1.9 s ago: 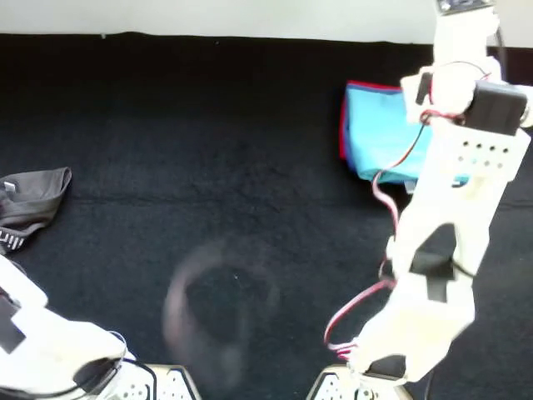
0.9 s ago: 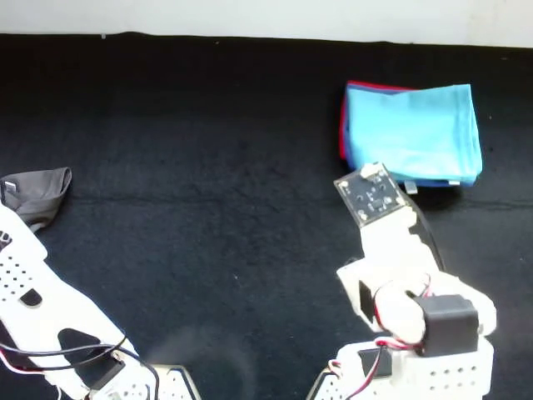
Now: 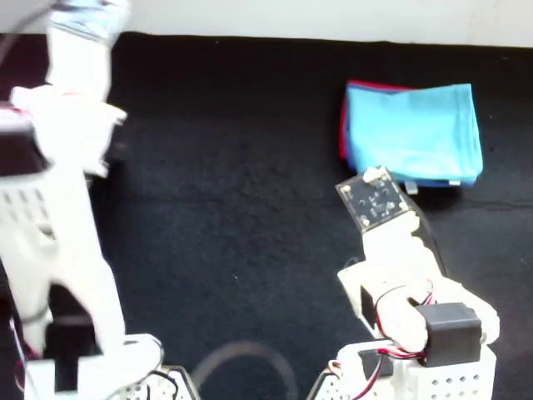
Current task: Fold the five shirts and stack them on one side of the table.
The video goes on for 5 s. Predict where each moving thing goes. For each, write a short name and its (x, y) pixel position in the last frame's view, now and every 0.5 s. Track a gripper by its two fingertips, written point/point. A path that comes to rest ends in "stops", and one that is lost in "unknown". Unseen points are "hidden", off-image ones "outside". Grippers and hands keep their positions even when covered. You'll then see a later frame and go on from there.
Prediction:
gray printed T-shirt: (46, 196) (112, 204) (99, 217) (86, 230) (73, 243) (73, 243) (73, 243) (72, 243) (66, 242) stops
left gripper: (105, 142)/(112, 145) (158, 160)/(164, 165) outside outside outside (48, 223)/(82, 234) (119, 236)/(157, 246) (107, 246)/(120, 250) outside outside outside
right gripper: (370, 257)/(400, 247) (370, 257)/(400, 247) (364, 253)/(393, 243) (358, 250)/(386, 240) (351, 247)/(379, 237) (347, 251)/(375, 241) stops

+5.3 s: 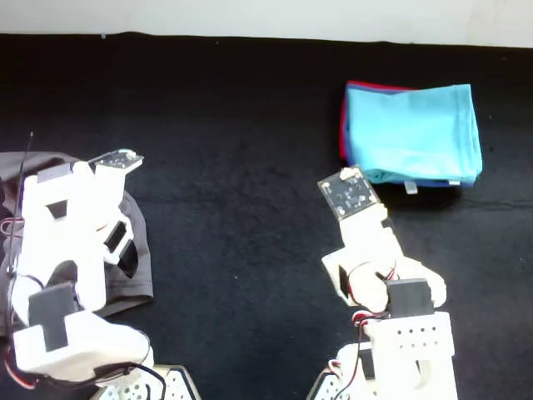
gray printed T-shirt: (66, 242) (61, 242) (52, 242) (42, 249) (37, 253) (33, 256) (29, 258) (37, 246) (54, 238) (87, 221) (198, 227)
left gripper: (94, 262)/(132, 277) (100, 263)/(112, 269) (50, 250)/(57, 254) outside outside outside outside outside (25, 190)/(32, 193) (152, 171)/(158, 175) (219, 100)/(227, 107)
right gripper: (347, 251)/(375, 241) (347, 251)/(375, 241) (334, 248)/(361, 236) (274, 213)/(297, 197) (146, 197)/(165, 176) (85, 230)/(98, 207) (42, 272)/(51, 250) (70, 233)/(81, 211) (183, 134)/(207, 119) (278, 102)/(305, 95) (360, 92)/(387, 91)

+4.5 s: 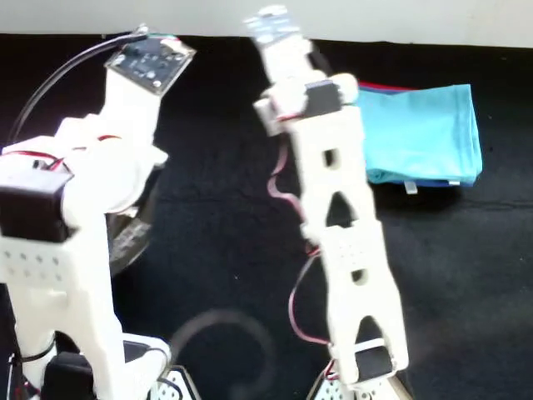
gray printed T-shirt: (87, 221) (198, 227) (191, 235) (183, 243) (179, 248) (179, 247) (185, 236) (197, 213) (213, 196) (231, 181) (234, 192)
left gripper: (152, 171)/(158, 175) (219, 100)/(227, 107) (159, 153)/(167, 159) (100, 206)/(106, 211) (64, 238)/(70, 242) (64, 238)/(70, 242) (67, 217)/(74, 221) (76, 165)/(82, 169) (83, 149)/(89, 152) (89, 141)/(96, 145) (111, 190)/(117, 194)
right gripper: (278, 102)/(305, 95) (360, 92)/(387, 91) (317, 131)/(344, 126) (275, 171)/(300, 161) (245, 206)/(268, 193) (244, 220)/(259, 211) (275, 188)/(281, 185) (330, 122)/(337, 120) (360, 99)/(367, 97) (382, 87)/(390, 86) (375, 128)/(382, 126)

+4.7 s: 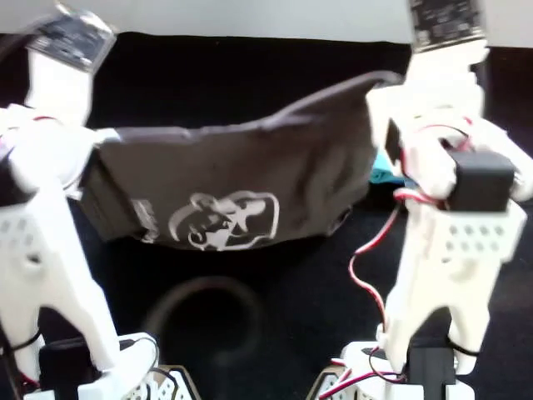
gray printed T-shirt: (237, 175) (232, 204) (229, 222) (229, 223) (228, 223) (227, 224) (227, 225) (228, 221) (230, 217) stops
left gripper: (92, 138)/(98, 142) (123, 224)/(130, 229) (136, 284)/(152, 293) (118, 292)/(150, 307) (100, 285)/(133, 299) (100, 290)/(132, 304) (123, 302)/(145, 316) (112, 280)/(124, 287) (103, 258)/(110, 261) (100, 245)/(111, 250) (102, 262)/(132, 276)
right gripper: (391, 82)/(400, 81) (363, 158)/(371, 156) (345, 204)/(352, 202) (346, 204)/(353, 202) (353, 204)/(359, 202) (356, 206)/(363, 205) (356, 210)/(363, 208) (361, 196)/(368, 194) (364, 173)/(371, 172) (358, 146)/(364, 144) (332, 152)/(339, 150)

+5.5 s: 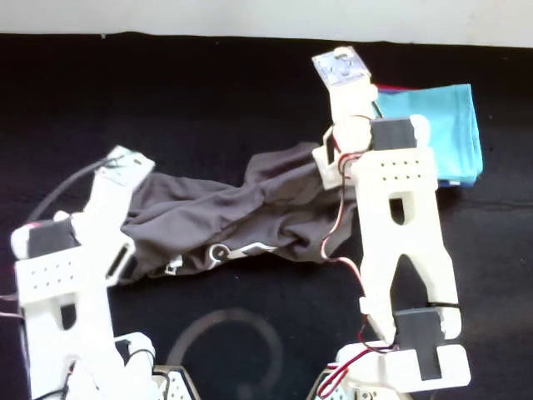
left gripper: (100, 262)/(132, 277) (114, 270)/(146, 284) (98, 233)/(130, 246) (94, 223)/(126, 237) (100, 233)/(131, 247) (96, 228)/(127, 243) (109, 258)/(140, 273) (107, 249)/(139, 264) (105, 237)/(136, 252) (106, 248)/(135, 262) (107, 251)/(135, 264)
right gripper: (333, 156)/(340, 154) (346, 156)/(353, 154) stops

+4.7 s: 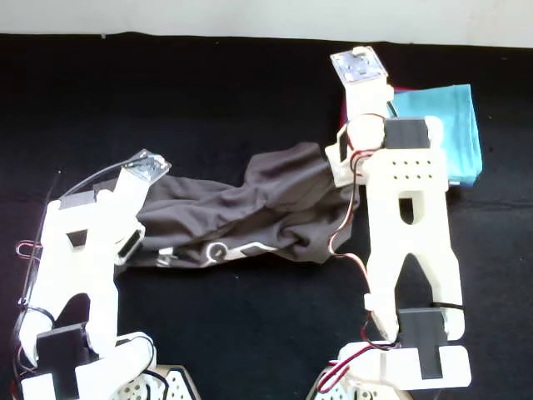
gray printed T-shirt: (233, 214) (233, 215) (233, 215) (235, 211) (235, 185) (238, 182) (249, 228) (244, 226) (228, 180) (215, 167) (215, 185)
left gripper: (107, 252)/(135, 266) (108, 250)/(135, 262) (109, 247)/(135, 258) (111, 227)/(117, 231) (76, 188)/(83, 193) (61, 175)/(69, 180) (24, 176)/(33, 179) (14, 150)/(22, 154) (39, 106)/(45, 110) (57, 93)/(63, 97) (84, 127)/(91, 132)
right gripper: (346, 156)/(353, 154) (346, 156)/(353, 154) (346, 156)/(353, 154) (350, 134)/(357, 132) (368, 80)/(378, 77) (415, 69)/(430, 63) (487, 143)/(502, 139) (474, 126)/(486, 124) (401, 22)/(411, 21) (369, 38)/(376, 38) (343, 85)/(350, 83)

